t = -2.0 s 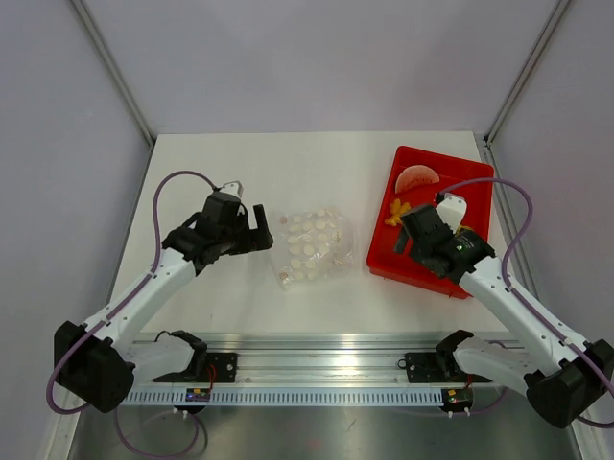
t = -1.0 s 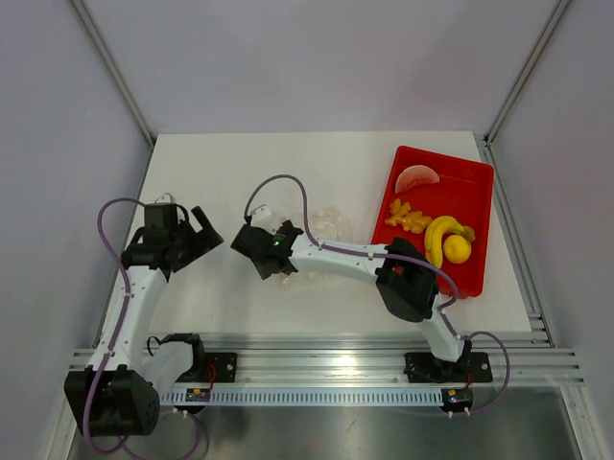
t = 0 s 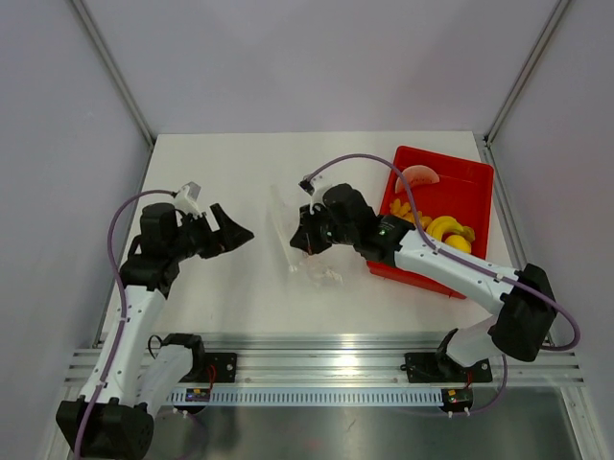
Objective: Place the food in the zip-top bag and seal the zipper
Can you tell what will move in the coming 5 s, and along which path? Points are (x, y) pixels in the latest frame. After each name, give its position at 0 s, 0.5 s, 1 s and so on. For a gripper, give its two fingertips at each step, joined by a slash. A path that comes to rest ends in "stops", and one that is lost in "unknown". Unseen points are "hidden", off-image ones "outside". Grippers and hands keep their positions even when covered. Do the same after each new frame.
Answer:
clear zip-top bag: (309, 239) (297, 239) (288, 239) (270, 237) (257, 235) (255, 235) (255, 235) (254, 234) (252, 233) (263, 237) (271, 234)
robot's left gripper: (232, 240)/(252, 233) (251, 230)/(260, 225) (261, 229)/(262, 229) (250, 221)/(250, 221) (246, 221)/(246, 220) (246, 221)/(246, 221) (247, 222)/(247, 222) (248, 223)/(248, 223) (248, 224)/(248, 224) (249, 225)/(258, 219) (267, 225)/(270, 224)
robot's right gripper: (292, 243)/(292, 243) (281, 251)/(281, 251) (278, 257)/(289, 253) (269, 243)/(290, 231) (254, 255)/(273, 241) (257, 246)/(260, 244) (254, 248)/(268, 240) (252, 248)/(264, 240) (257, 241)/(257, 241) (281, 235)/(281, 235) (271, 235)/(271, 235)

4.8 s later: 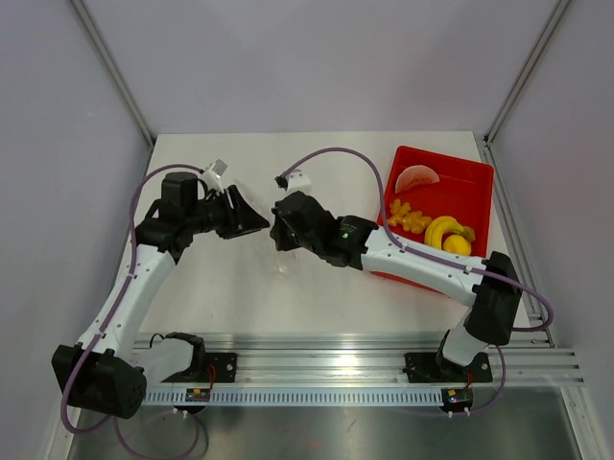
clear zip-top bag: (272, 233) (270, 236) (273, 235) (277, 235) (285, 230) (290, 229) (287, 235) (288, 237) (295, 235) (301, 231) (303, 229)
robot's left gripper: (260, 226)/(268, 222) (266, 227)/(272, 224) (267, 227)/(268, 227) (272, 231)/(274, 230) (274, 232)/(274, 232) (298, 225)/(298, 224) (301, 214)/(302, 214) (297, 223)/(297, 223) (290, 224)/(291, 224) (275, 213)/(296, 215) (281, 221)/(302, 221)
robot's right gripper: (273, 233)/(273, 233) (272, 236)/(272, 236) (273, 236)/(273, 236) (273, 236)/(273, 236) (309, 221)/(309, 221) (323, 234)/(323, 234) (330, 241)/(330, 241) (314, 229)/(338, 235) (323, 229)/(323, 229) (314, 215)/(314, 215) (316, 216)/(316, 216)

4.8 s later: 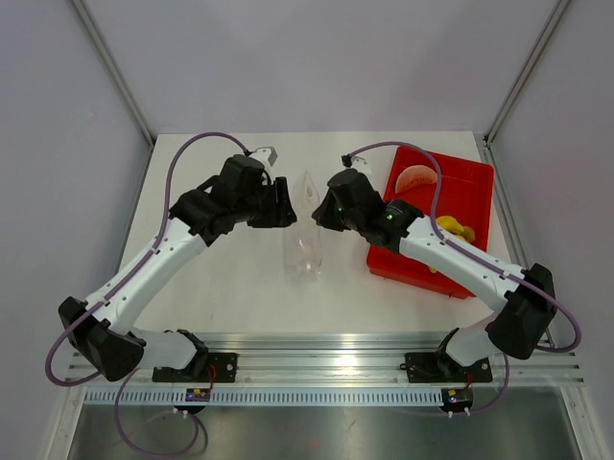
clear zip-top bag: (303, 229) (304, 229) (305, 228) (303, 232) (297, 240) (297, 240) (297, 240) (303, 236) (306, 236) (306, 237) (312, 239)
yellow pear: (457, 248) (457, 248) (457, 248) (457, 248) hidden (457, 248) (457, 248) (457, 248) (457, 248) (459, 247) (452, 228)
robot's left gripper: (277, 218)/(296, 218) (298, 224)/(300, 224) (296, 201)/(296, 201) (299, 229)/(299, 229) (303, 226)/(303, 226) (305, 227)/(305, 227) (306, 227)/(306, 227) (308, 223)/(308, 223) (309, 226)/(309, 226) (310, 227)/(311, 227) (322, 227)/(322, 227)
robot's right gripper: (315, 215)/(315, 215) (317, 222)/(317, 222) (341, 224)/(341, 224) (340, 235)/(344, 236) (355, 215)/(376, 222) (409, 210)/(429, 222) (398, 216)/(418, 227) (424, 200)/(447, 214) (447, 236)/(471, 255) (450, 241)/(470, 258) (457, 233)/(474, 249)

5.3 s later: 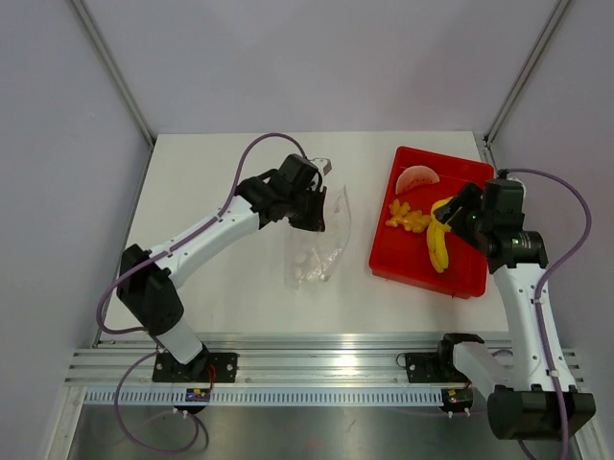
clear zip-top bag: (318, 240) (321, 238) (321, 239) (323, 238) (330, 238) (334, 238) (321, 239) (321, 234) (321, 205) (321, 230) (318, 229)
yellow pear: (445, 212) (351, 218) (341, 229) (338, 236) (331, 241) (323, 245) (310, 246) (312, 244) (305, 218) (309, 248) (306, 246)
robot's left gripper: (324, 228)/(324, 228) (326, 226)/(326, 226) (326, 228)/(326, 228) (336, 227)/(336, 227) (334, 220)/(334, 220) (332, 219)/(332, 219) (328, 219)/(328, 219) (328, 221)/(328, 221) (324, 183)/(324, 184) (311, 223)/(311, 223) (314, 219)/(314, 219)
robot's right gripper: (438, 213)/(457, 227) (345, 223)/(366, 227) (334, 233)/(355, 237) (335, 239)/(356, 243) (335, 231)/(361, 237) (353, 230)/(380, 236) (355, 225)/(382, 232) (346, 244)/(364, 247) (346, 208)/(346, 208) (351, 233)/(362, 236) (345, 207)/(373, 214)

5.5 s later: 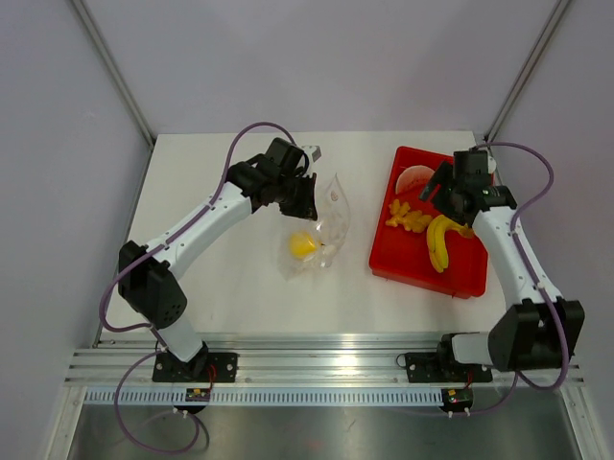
watermelon slice: (416, 178) (416, 178) (416, 178) (415, 178) (414, 177) (414, 179) (415, 185) (422, 193) (430, 195) (425, 194) (425, 194)
robot's right gripper: (421, 198)/(445, 212) (411, 177)/(431, 194) (410, 165)/(428, 183) (413, 185)/(431, 201) (411, 169)/(430, 188) (407, 167)/(424, 187) (407, 178)/(426, 197) (414, 185)/(424, 193) (425, 189)/(425, 189) (426, 195)/(429, 197) (419, 177)/(437, 195)

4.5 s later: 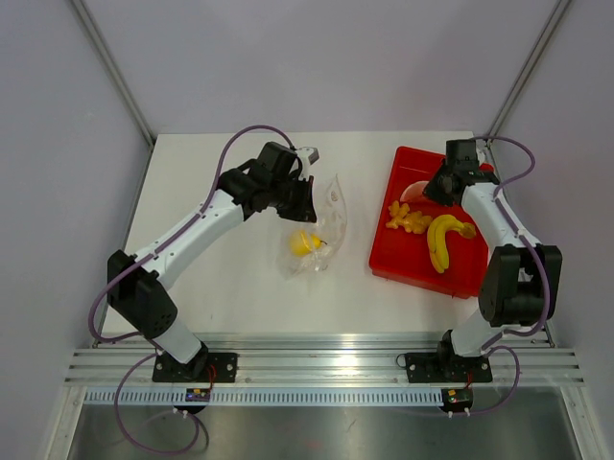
watermelon slice: (425, 194) (425, 194) (426, 194) (429, 198) (427, 196) (420, 195) (410, 227) (405, 235) (397, 241) stops
robot's right gripper: (426, 195)/(429, 197) (419, 177)/(437, 195) (425, 180)/(440, 196) (430, 189)/(432, 192) (430, 186)/(430, 186) (426, 182)/(426, 182) (412, 224)/(412, 224) (401, 224)/(401, 224) (389, 218)/(407, 228) (394, 225)/(414, 241) (385, 229)/(400, 241)

